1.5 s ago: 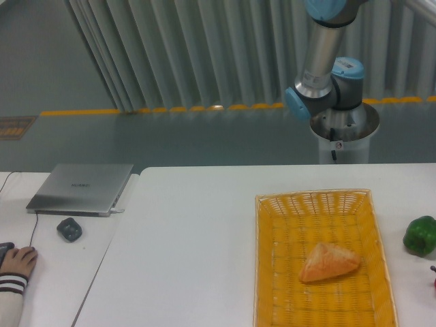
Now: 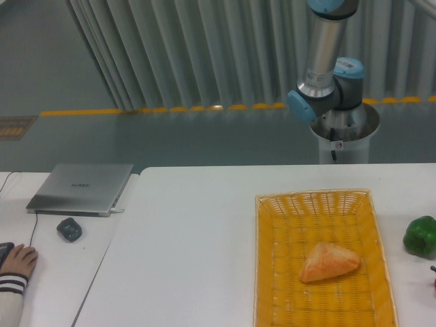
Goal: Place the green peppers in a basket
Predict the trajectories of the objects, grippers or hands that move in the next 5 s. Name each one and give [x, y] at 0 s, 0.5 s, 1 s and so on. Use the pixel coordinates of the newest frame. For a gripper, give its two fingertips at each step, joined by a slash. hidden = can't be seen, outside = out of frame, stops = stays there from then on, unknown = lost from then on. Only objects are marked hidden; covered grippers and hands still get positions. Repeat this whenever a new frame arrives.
green bell pepper: [420, 236] [420, 236] [420, 236] [420, 236] [420, 236] [420, 236] [420, 236] [420, 236] [420, 232] [397, 212] [351, 196]
gripper: outside outside outside/[418, 199] [431, 221]/[393, 204] outside/[399, 205] outside/[404, 216] outside/[409, 219] outside/[409, 229] [433, 240]/[414, 231] [427, 212]/[408, 204] [362, 204]/[345, 196]

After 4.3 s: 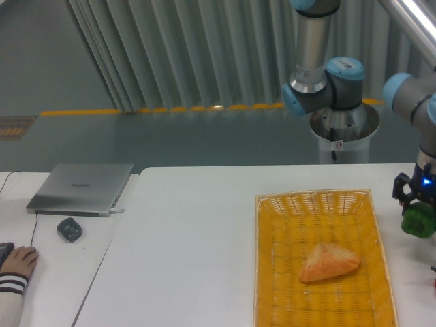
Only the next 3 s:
green bell pepper: [418, 219] [371, 203] [338, 193] [336, 208] [343, 230] stops
gripper: [431, 225]/[413, 217] [395, 204]/[377, 196] [340, 196]/[325, 187] [348, 199]/[321, 183] [371, 202]/[340, 187] outside/[409, 193] outside

